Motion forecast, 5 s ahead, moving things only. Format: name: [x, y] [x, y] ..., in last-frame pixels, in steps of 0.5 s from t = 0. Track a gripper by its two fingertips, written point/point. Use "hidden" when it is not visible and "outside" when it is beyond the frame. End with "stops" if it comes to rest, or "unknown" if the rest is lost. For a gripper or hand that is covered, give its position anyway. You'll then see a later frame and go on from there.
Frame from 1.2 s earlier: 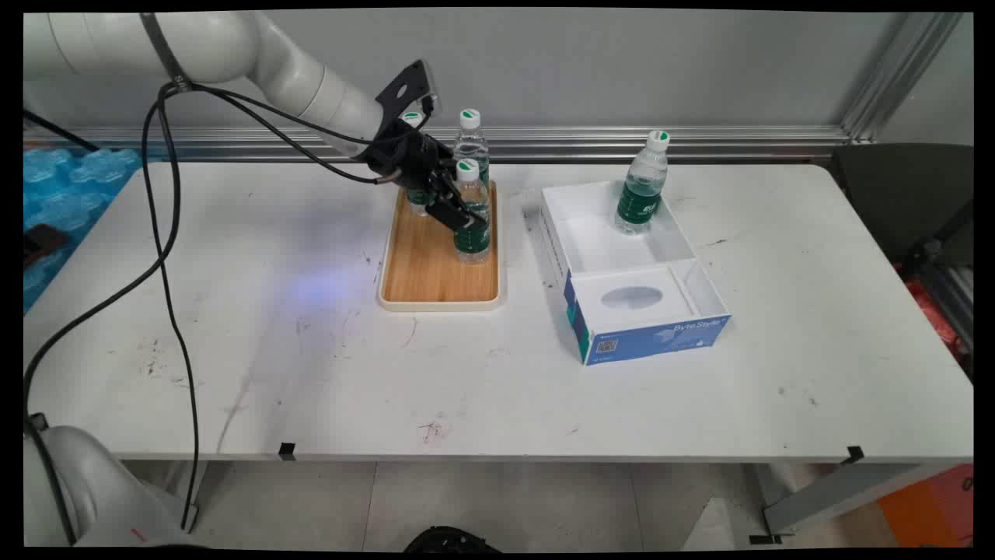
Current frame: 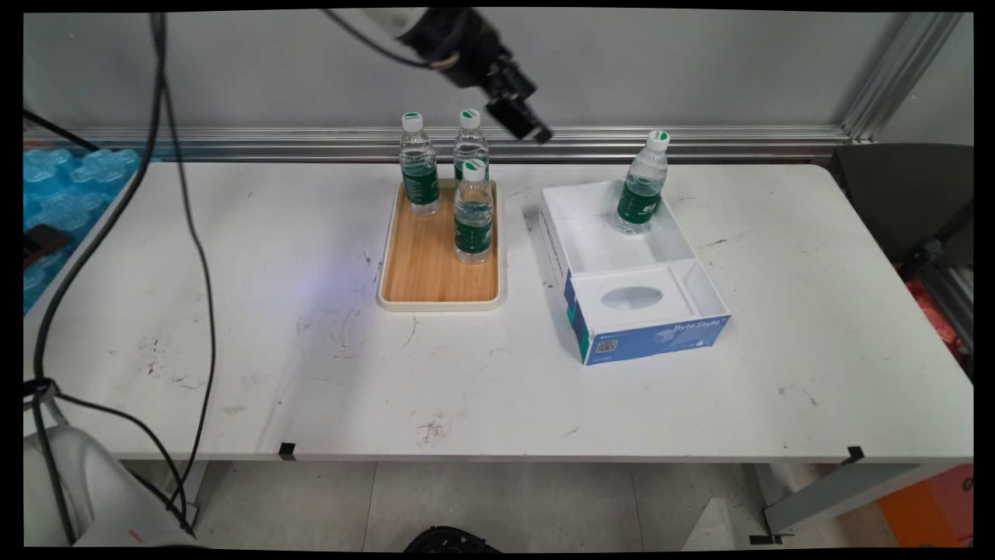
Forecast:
clear water bottle with green label: [642, 185] [642, 185] [642, 185] [642, 185] [641, 181] [640, 173] [639, 166] [595, 178] [544, 194] [493, 209] [464, 212]
black robot gripper: [544, 137]/[532, 92] [604, 140]/[591, 102] [634, 155]/[621, 123] [649, 174]/[637, 148] [655, 180]/[644, 157] [654, 172]/[645, 150] [653, 164]/[645, 144] [608, 177]/[602, 156] [557, 192]/[552, 170] [506, 207]/[502, 184] [476, 210]/[475, 187]

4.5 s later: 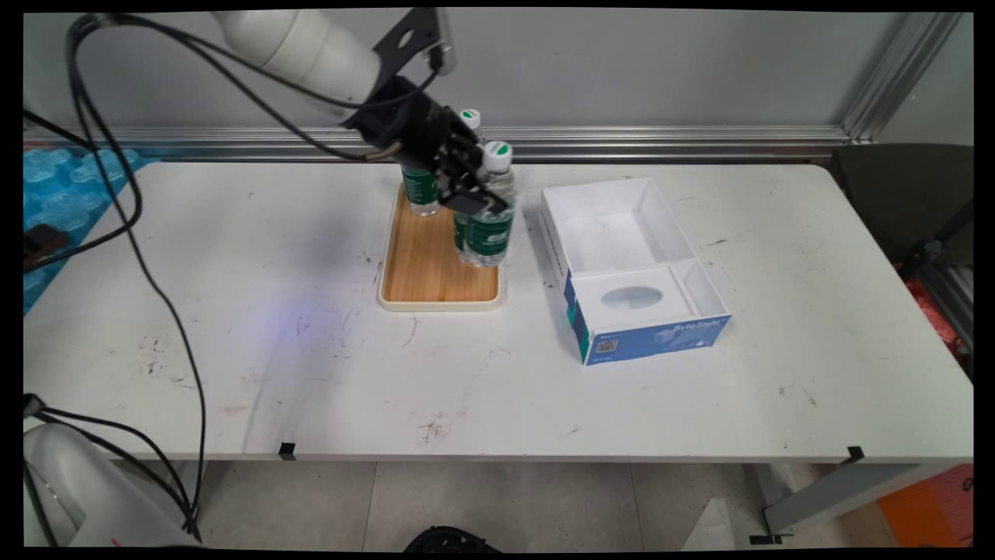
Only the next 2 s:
clear water bottle with green label: [490, 210] [462, 212] [435, 214] [428, 217] [426, 221]
black robot gripper: [502, 208]/[499, 185] [474, 211]/[473, 187] [446, 213]/[447, 189] [438, 216]/[440, 192] [436, 221]/[438, 196]

